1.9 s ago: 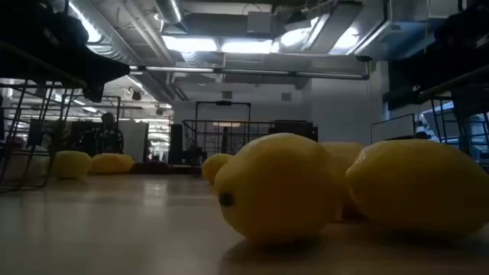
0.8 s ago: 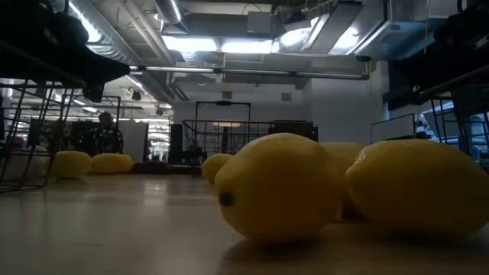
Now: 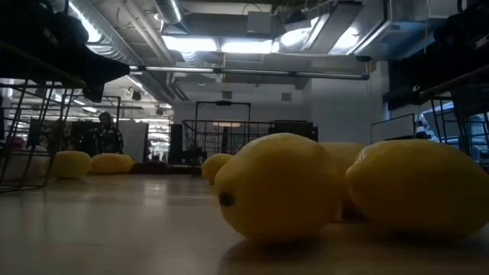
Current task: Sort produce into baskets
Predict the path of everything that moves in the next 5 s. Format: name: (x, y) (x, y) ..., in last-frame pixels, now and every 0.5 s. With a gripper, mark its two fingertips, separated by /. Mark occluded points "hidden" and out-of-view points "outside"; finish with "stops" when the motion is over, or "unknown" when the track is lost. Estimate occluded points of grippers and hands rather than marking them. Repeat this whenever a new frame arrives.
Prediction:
robot's left gripper: (128, 70)/(128, 70) (130, 62)/(129, 61) (131, 44)/(130, 43) (131, 72)/(130, 71) (131, 71)/(130, 71) (131, 71)/(130, 71) (131, 71)/(130, 70) (131, 50)/(131, 49) (131, 38)/(131, 37) (143, 41)/(143, 40) (160, 34)/(160, 34)
robot's right gripper: (390, 72)/(389, 72) (382, 57)/(381, 58) (375, 46)/(375, 46) (331, 43)/(331, 43) (292, 70)/(292, 70) (281, 97)/(281, 97) (285, 97)/(283, 100) (278, 88)/(276, 92) (278, 86)/(275, 94) (280, 124)/(274, 128) (290, 157)/(281, 155)

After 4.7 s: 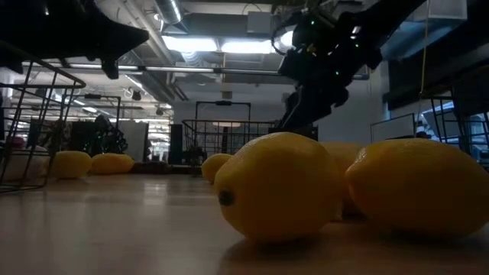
yellow lemon: hidden hidden hidden (277, 126) (275, 118) (274, 109) (269, 116) (262, 133) hidden hidden hidden
robot's left gripper: (150, 36)/(150, 35) (164, 38)/(164, 37) (167, 50)/(167, 50) (167, 52)/(167, 51) (167, 52)/(167, 51) (168, 53)/(168, 52) (169, 56)/(168, 55) stops
robot's right gripper: (282, 135)/(275, 136) (291, 171)/(283, 168) (287, 173)/(282, 171) (273, 125)/(272, 125) (268, 100)/(271, 99) (270, 104)/(275, 103) (258, 109)/(264, 109) (250, 134)/(256, 132) (251, 146)/(257, 144) (251, 156)/(257, 154) (252, 166)/(258, 164)

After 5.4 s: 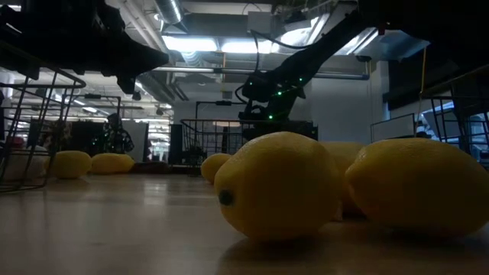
robot's right gripper: (251, 166)/(257, 164) (249, 168)/(258, 165) (250, 137)/(257, 136) (248, 94)/(252, 97) (240, 65)/(241, 73) (241, 80)/(234, 90) (239, 119)/(234, 127) (236, 129)/(236, 136) (237, 155)/(241, 158) (233, 174)/(239, 175) (231, 174)/(235, 174)

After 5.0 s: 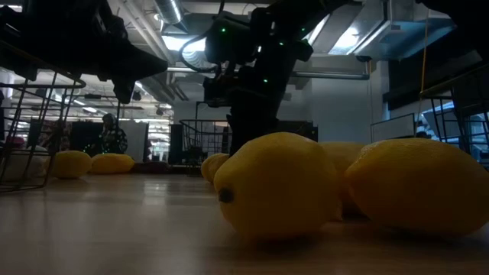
yellow lemon: (231, 171) (226, 107) (243, 91) (253, 94) (261, 110) hidden hidden hidden hidden hidden hidden
robot's left gripper: (167, 67)/(167, 66) (165, 75)/(165, 74) (166, 75)/(165, 74) (166, 75)/(165, 74) (165, 79)/(165, 78) stops
robot's right gripper: (231, 174)/(235, 174) (223, 106)/(227, 110) (241, 84)/(245, 87) (255, 93)/(261, 95) (260, 107)/(266, 109) (259, 131)/(266, 132) (259, 147)/(266, 147) (258, 149)/(267, 149) (256, 149)/(268, 149) (251, 112)/(261, 114) (240, 88)/(247, 93)

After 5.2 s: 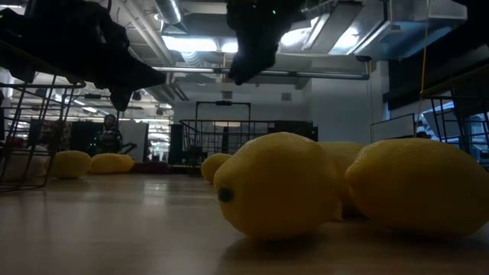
yellow lemon: (221, 169) (221, 169) (221, 169) (221, 169) (221, 169) hidden hidden (239, 168) hidden hidden hidden
robot's right gripper: (230, 77)/(236, 84) (211, 85)/(218, 92) (211, 121)/(219, 122) (208, 146)/(216, 145) (209, 154)/(218, 153) (215, 175)/(223, 171) (205, 147)/(215, 146) (239, 150)/(250, 149) (233, 170)/(245, 168) (228, 173)/(240, 171) (206, 139)/(219, 141)

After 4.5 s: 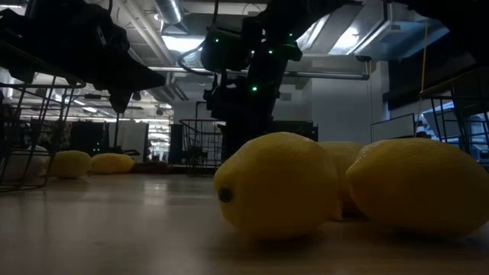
yellow lemon: hidden hidden (208, 169) (202, 169) (196, 168) (206, 151) (228, 112) (258, 96) (266, 108) (267, 121) (269, 132)
robot's right gripper: (228, 173)/(240, 171) (206, 139)/(219, 141) (202, 144)/(215, 146) (199, 165)/(210, 165) (194, 175)/(204, 177) (204, 163)/(212, 164) (228, 117)/(234, 118) (260, 98)/(266, 97) (266, 112)/(273, 113) (262, 131)/(269, 132) (263, 135)/(272, 135)

